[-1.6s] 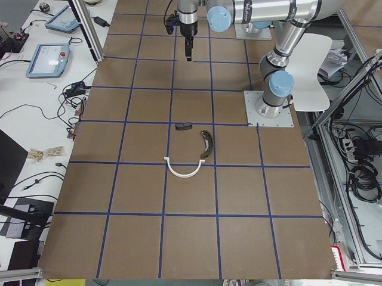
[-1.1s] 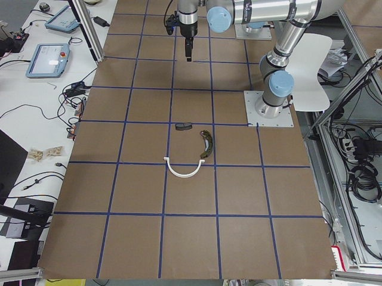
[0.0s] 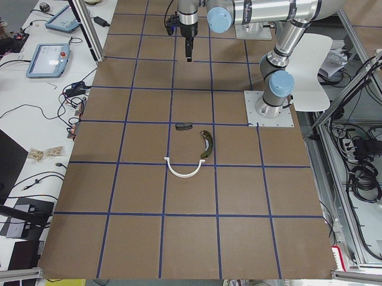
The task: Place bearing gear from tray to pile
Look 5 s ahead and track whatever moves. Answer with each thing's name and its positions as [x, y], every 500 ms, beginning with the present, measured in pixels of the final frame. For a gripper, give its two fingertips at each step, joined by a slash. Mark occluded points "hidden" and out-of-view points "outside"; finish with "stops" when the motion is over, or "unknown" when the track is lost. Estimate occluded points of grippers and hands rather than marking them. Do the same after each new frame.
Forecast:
small black bearing gear: hidden hidden hidden hidden hidden hidden hidden hidden [178, 60] [178, 64] [178, 68]
robot's left gripper: [189, 62]/[191, 51] [189, 63]/[190, 51] [189, 63]/[190, 51] [189, 63]/[190, 51] [189, 63]/[190, 51] [189, 63]/[190, 51] [189, 63]/[190, 51] [189, 65]/[189, 54] [188, 68]/[189, 56] [186, 70]/[186, 58] [182, 71]/[181, 59]
robot's right gripper: outside outside outside outside outside outside [166, 9]/[165, 7] [168, 37]/[168, 35] [178, 60]/[179, 57] [176, 63]/[179, 58] [167, 40]/[170, 32]

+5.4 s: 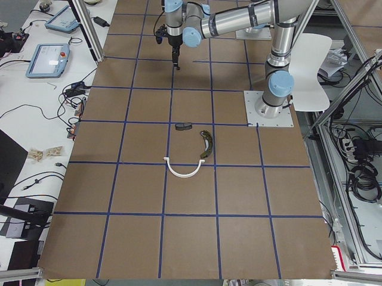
small black bearing gear: [178, 69] [178, 69] [178, 69] [178, 69] [172, 72] [166, 75] [162, 93] [164, 114] [171, 126] [178, 138] [182, 139]
robot's left gripper: [177, 67]/[178, 56] [175, 66]/[178, 56] [176, 71]/[179, 62] [177, 74]/[179, 66] [178, 73]/[179, 69] [173, 72]/[174, 69] [162, 93]/[164, 89] [168, 120]/[169, 115] [176, 134]/[176, 129] [182, 141]/[182, 136] [186, 140]/[186, 135]
robot's right gripper: [164, 12]/[166, 4] outside outside outside outside outside outside outside outside outside outside

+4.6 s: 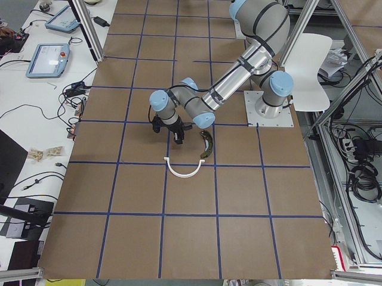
small black bearing gear: [180, 140] [183, 139] [185, 139] stops
small black bearing gear: hidden hidden hidden [166, 19] [174, 39] hidden hidden [185, 61] stops
robot's left gripper: [183, 141]/[183, 136] [187, 140]/[187, 135] [187, 140]/[187, 135] [183, 143]/[183, 129] [169, 129]/[170, 115] [162, 103]/[164, 90] [163, 84]/[164, 72] [168, 70]/[169, 59] [174, 63]/[176, 52] [182, 65]/[185, 55] [184, 66]/[187, 57]
robot's right gripper: outside outside outside [164, 18]/[164, 16] [175, 43]/[175, 40] [185, 56]/[186, 54] [177, 47]/[177, 40] [162, 11]/[162, 2] outside outside outside

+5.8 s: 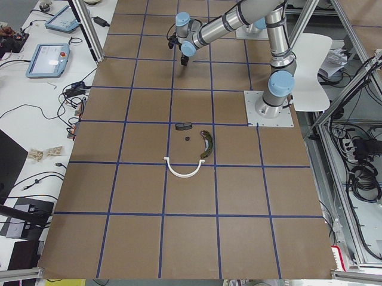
small black bearing gear: [185, 61] [180, 63] [175, 67] [167, 84] [171, 111] [179, 137] [184, 140] [186, 142] stops
robot's left gripper: [185, 66]/[187, 59] [184, 64]/[185, 61] [176, 66]/[177, 63] [166, 88]/[167, 85] [173, 120]/[174, 116] [184, 141]/[184, 137] [188, 142]/[188, 138] [187, 144]/[188, 140] [187, 146]/[187, 137] [181, 143]/[183, 128] [167, 105]/[169, 91]

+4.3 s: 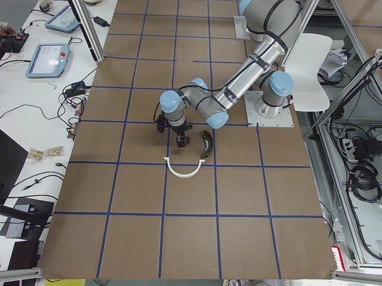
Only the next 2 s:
robot's left gripper: [184, 146]/[185, 131] [171, 123]/[174, 107] [164, 75]/[168, 62] [175, 56]/[178, 44] [181, 57]/[183, 44]

